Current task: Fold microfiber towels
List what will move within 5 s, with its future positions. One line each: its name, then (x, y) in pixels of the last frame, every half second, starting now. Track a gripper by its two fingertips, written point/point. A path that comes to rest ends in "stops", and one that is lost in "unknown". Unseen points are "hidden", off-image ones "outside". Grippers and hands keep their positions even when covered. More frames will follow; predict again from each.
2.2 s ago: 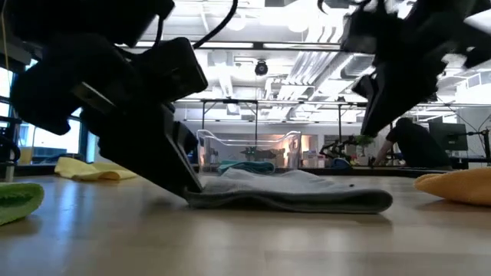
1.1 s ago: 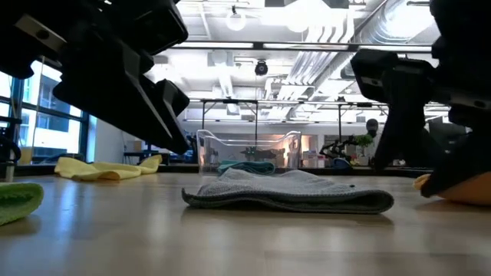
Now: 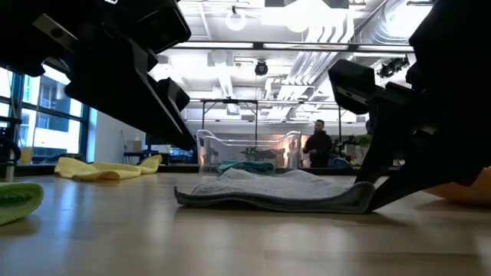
grey microfiber towel: (276, 192) (273, 168) (267, 151) (271, 154) (273, 159) (259, 159) (254, 157) (250, 162) (249, 169) (250, 172) (261, 174)
robot's left gripper: (194, 151)/(182, 146) (199, 137)/(191, 139) (248, 133)/(248, 133) (244, 167)/(244, 167) (212, 146)/(212, 146) (207, 166)/(207, 166) (208, 172)/(208, 172) (208, 172)/(208, 172) (208, 172)/(208, 172) (204, 168)/(204, 168) (210, 182)/(210, 182)
robot's right gripper: (364, 214)/(355, 207) (338, 145)/(338, 145) (300, 104)/(300, 104) (289, 122)/(289, 122) (289, 129)/(289, 129) (271, 127)/(271, 127) (262, 125)/(262, 125) (247, 136)/(247, 136) (242, 137)/(245, 139) (253, 115)/(258, 119) (263, 130)/(263, 131)

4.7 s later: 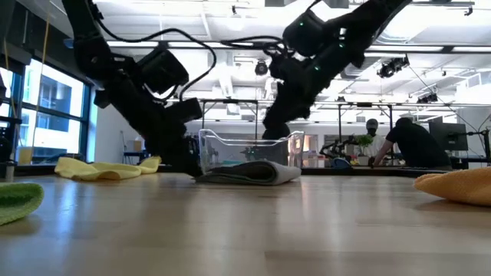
grey microfiber towel: (249, 172) (269, 175) (277, 176) (277, 176) (278, 176) (278, 176) (278, 176) (278, 176) (280, 176) (278, 177) (277, 172)
robot's left gripper: (202, 177)/(202, 177) (222, 184)/(222, 184) (239, 143)/(239, 143) (212, 172)/(212, 172) (220, 183)/(220, 183) (212, 164)/(211, 164) (235, 150)/(226, 163) (239, 153)/(227, 169) (242, 164)/(237, 172) (236, 165)/(236, 167) (245, 151)/(245, 151)
robot's right gripper: (263, 124)/(265, 128) (263, 128)/(263, 129) (277, 124)/(277, 124) (301, 175)/(301, 175) (326, 186)/(326, 186) (341, 142)/(341, 143) (331, 131)/(330, 134) (331, 130)/(328, 133) (330, 130)/(327, 132) (331, 130)/(328, 133) (309, 123)/(308, 129)

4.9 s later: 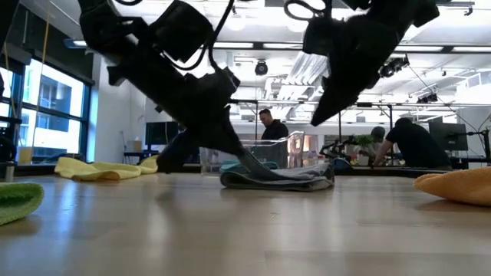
grey microfiber towel: (277, 174) (275, 163) (275, 160) (275, 159) (275, 163) (273, 177) (275, 177) (275, 177) (275, 177) (274, 174) (274, 172)
robot's left gripper: (243, 152)/(243, 153) (245, 127)/(245, 127) (244, 125)/(244, 125) (239, 131)/(239, 131) (227, 142)/(226, 142) (226, 144)/(219, 143) (217, 149)/(210, 146) (206, 152)/(195, 156) (216, 149)/(202, 163) (229, 163)/(222, 173) (244, 141)/(244, 141)
robot's right gripper: (314, 120)/(312, 125) (287, 135)/(297, 136) (283, 153)/(296, 148) (309, 162)/(309, 161) (313, 167)/(314, 165) (324, 161)/(327, 155) (325, 156)/(324, 153) (304, 149)/(301, 152) (298, 130)/(297, 133) (299, 131)/(297, 134) (297, 135)/(297, 138)

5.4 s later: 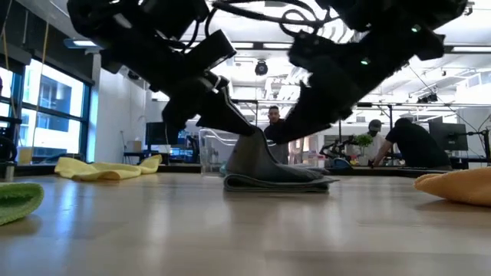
robot's left gripper: (252, 133)/(252, 133) (254, 132)/(254, 132) (250, 130)/(250, 130) (237, 144)/(237, 144) (229, 149)/(223, 152) (224, 156)/(220, 158) (219, 155)/(219, 155) (225, 147)/(224, 148) (235, 156)/(235, 156) (234, 166)/(234, 166) (234, 159)/(234, 159)
robot's right gripper: (273, 141)/(279, 142) (266, 166)/(277, 163) (291, 159)/(292, 158) (298, 155)/(298, 155) (304, 165)/(302, 162) (335, 142)/(334, 142) (338, 177)/(338, 177) (351, 169)/(351, 169) (326, 175)/(326, 175) stops

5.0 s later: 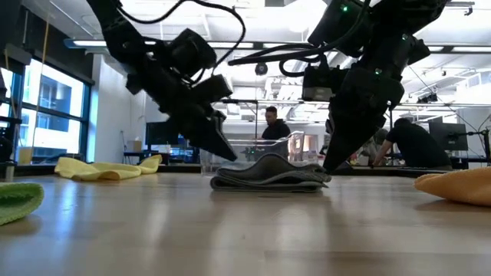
grey microfiber towel: (269, 175) (265, 177) (265, 177) (265, 177) (265, 171) (266, 164) (262, 153) (252, 137) (244, 125) (245, 134) (247, 146)
robot's left gripper: (234, 159)/(234, 159) (234, 160)/(234, 160) (230, 157)/(229, 155) (245, 178)/(242, 175) (245, 169)/(245, 169) (253, 141)/(253, 141) (242, 134)/(242, 134) (232, 104)/(232, 104) (230, 113)/(230, 113) (228, 125)/(228, 125) (223, 131)/(224, 131)
robot's right gripper: (326, 173)/(326, 173) (334, 163)/(333, 165) (310, 135)/(309, 142) (302, 129)/(301, 138) (296, 132)/(298, 141) (289, 149)/(288, 159) (281, 147)/(281, 148) (262, 102)/(262, 102) (256, 112)/(256, 112) (262, 123)/(262, 123) (265, 136)/(265, 136)

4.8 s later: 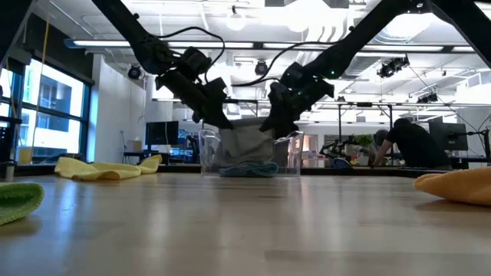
grey microfiber towel: (246, 144) (249, 149) (250, 150) (249, 149) (247, 153) (247, 160) stops
robot's left gripper: (227, 128)/(227, 128) (214, 131)/(219, 132) (216, 124)/(219, 124) (218, 123)/(218, 123) (218, 124)/(218, 124) (221, 123)/(221, 123) (214, 131)/(214, 131) (213, 126)/(213, 126) (234, 120)/(234, 120) (240, 148)/(240, 148) (230, 155)/(230, 155)
robot's right gripper: (262, 133)/(262, 133) (264, 137)/(264, 137) (264, 132)/(264, 132) (261, 138)/(261, 138) (259, 136)/(263, 142) (252, 130)/(253, 131) (239, 154)/(239, 154) (233, 146)/(233, 146) (256, 111)/(256, 111) (281, 106)/(281, 106) (282, 106)/(282, 106)

